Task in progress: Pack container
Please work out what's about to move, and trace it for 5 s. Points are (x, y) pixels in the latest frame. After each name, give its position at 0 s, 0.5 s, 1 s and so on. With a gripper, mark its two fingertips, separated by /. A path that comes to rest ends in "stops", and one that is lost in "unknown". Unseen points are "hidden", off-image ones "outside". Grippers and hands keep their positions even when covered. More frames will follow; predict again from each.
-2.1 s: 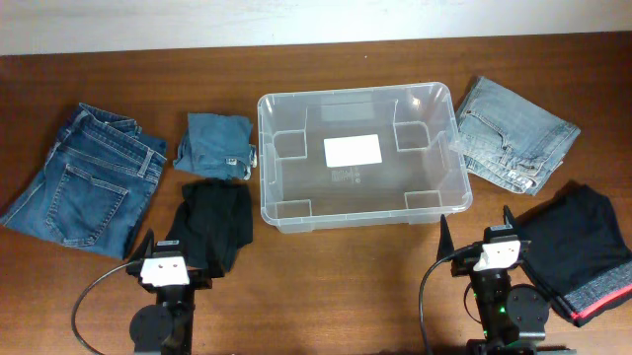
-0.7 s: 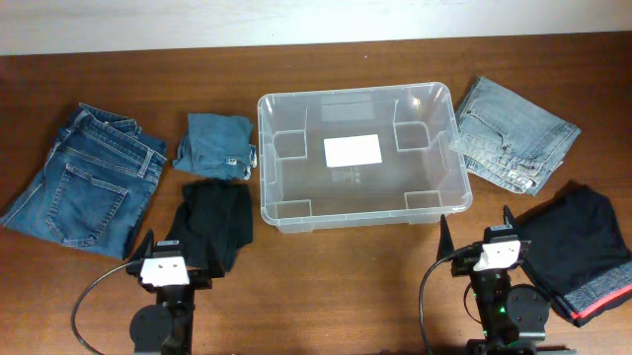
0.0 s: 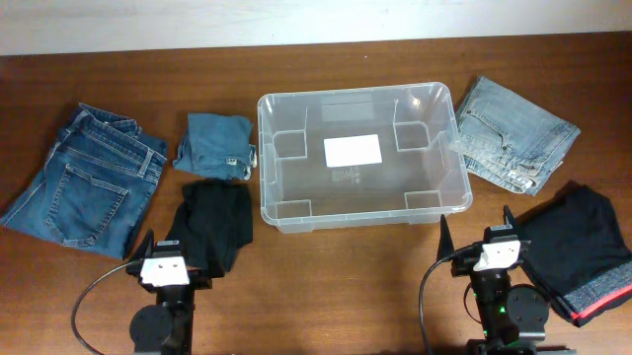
robot's left gripper: (153, 230)/(207, 226) (153, 230)/(207, 226) (153, 230)/(207, 226) (153, 230)/(207, 226) (153, 230)/(207, 226) (153, 230)/(207, 226) (168, 228)/(222, 230) (136, 198)/(203, 203) (125, 157)/(197, 163) (69, 204)/(124, 162) (48, 227)/(75, 174)

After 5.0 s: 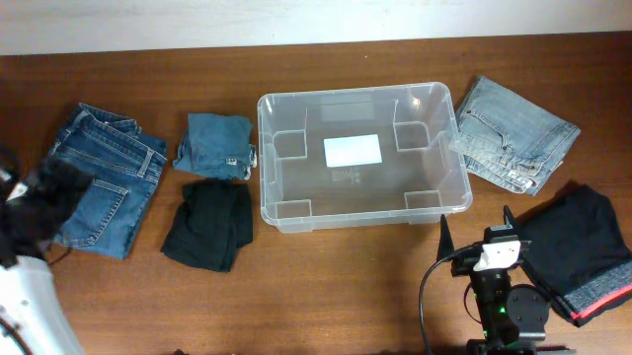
robot's left gripper: (48, 227)/(75, 174) (62, 230)/(79, 181) (98, 200)/(123, 161) (111, 197)/(139, 160) stops
robot's right gripper: (444, 217)/(497, 209) (444, 217)/(497, 209) (444, 217)/(497, 209) (444, 217)/(497, 209) (433, 220)/(483, 208) (446, 209)/(491, 200) (488, 149)/(539, 159) (567, 90)/(611, 123) (574, 119)/(608, 151) (537, 137)/(565, 161) (530, 145)/(559, 168)

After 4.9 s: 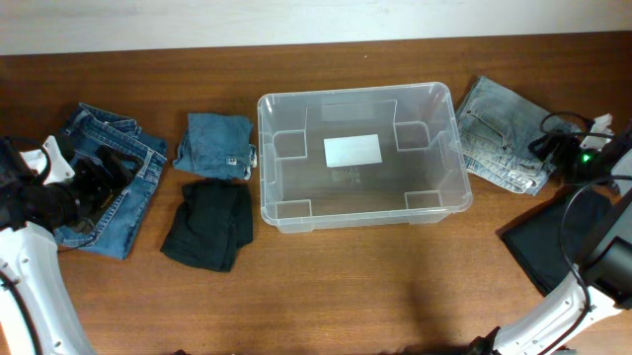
light blue folded jeans: (513, 135) (513, 135) (509, 134) (509, 134) (510, 133) (512, 131) (529, 119) (530, 81) (509, 54) (387, 108) (365, 130)
robot's right gripper: (530, 145)/(558, 168) (526, 146)/(548, 162) (526, 151)/(541, 162) (533, 154)/(537, 156) (541, 147)/(542, 148) (546, 138)/(547, 139) (567, 111)/(568, 111) (581, 83)/(582, 84) (526, 65)/(527, 65) (409, 105)/(410, 105) (376, 115)/(377, 115)

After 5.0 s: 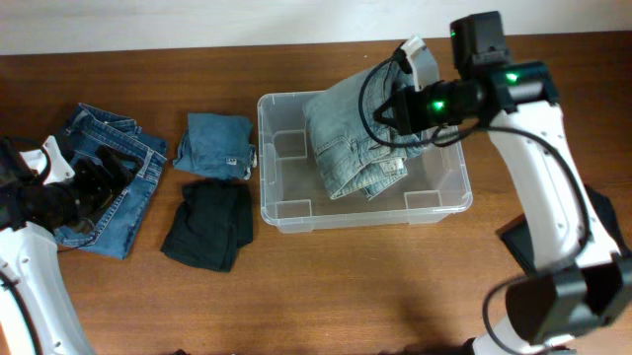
light blue folded jeans: (365, 130) (362, 144) (365, 156) (371, 163) (375, 165) (379, 168) stops
robot's right gripper: (376, 115)/(377, 115) (372, 124)/(373, 124) (392, 141)/(393, 140) (405, 148)/(406, 148) (403, 155)/(429, 148) (420, 151)/(420, 151) (579, 155)/(580, 155) (628, 243)/outside (595, 272)/(613, 319) (585, 267)/(602, 316) (573, 266)/(588, 314)

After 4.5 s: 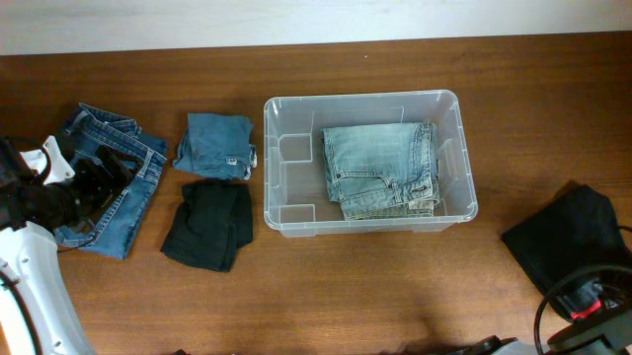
black garment with grey and red waistband: (575, 252) (574, 248) (572, 244) (571, 239) (569, 234) (567, 229) (566, 226) (564, 219) (570, 207) (582, 182) (549, 105)
robot's right gripper: (585, 267)/(602, 316) (573, 266)/(588, 314) (575, 255)/(586, 302) (551, 232)/(568, 276) (558, 245)/(579, 289) (560, 247)/(581, 290) (563, 254)/(573, 273) (565, 255)/(565, 256) (587, 228)/(587, 229) (606, 184)/(606, 184) (532, 85)/(532, 85)

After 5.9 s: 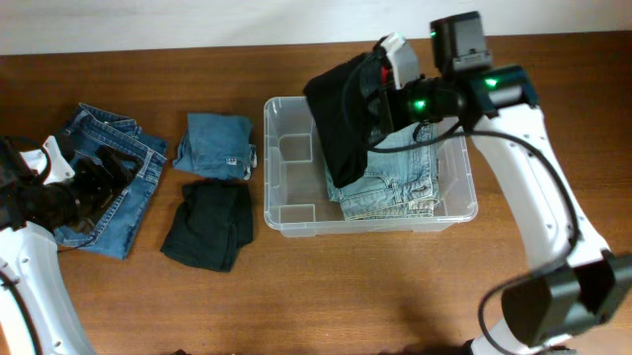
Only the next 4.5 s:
black garment with grey and red waistband: (351, 114) (352, 125) (353, 135) (368, 152) (375, 161) (380, 164) (386, 167) stops
robot's right gripper: (358, 110)/(358, 109) (370, 135)/(370, 135) (368, 137)/(368, 137) (375, 137)/(376, 137) (388, 147)/(389, 147) (410, 168)/(416, 168) (421, 171)/(438, 169) (422, 168)/(445, 164) (423, 166)/(423, 166) (414, 186)/(414, 186)

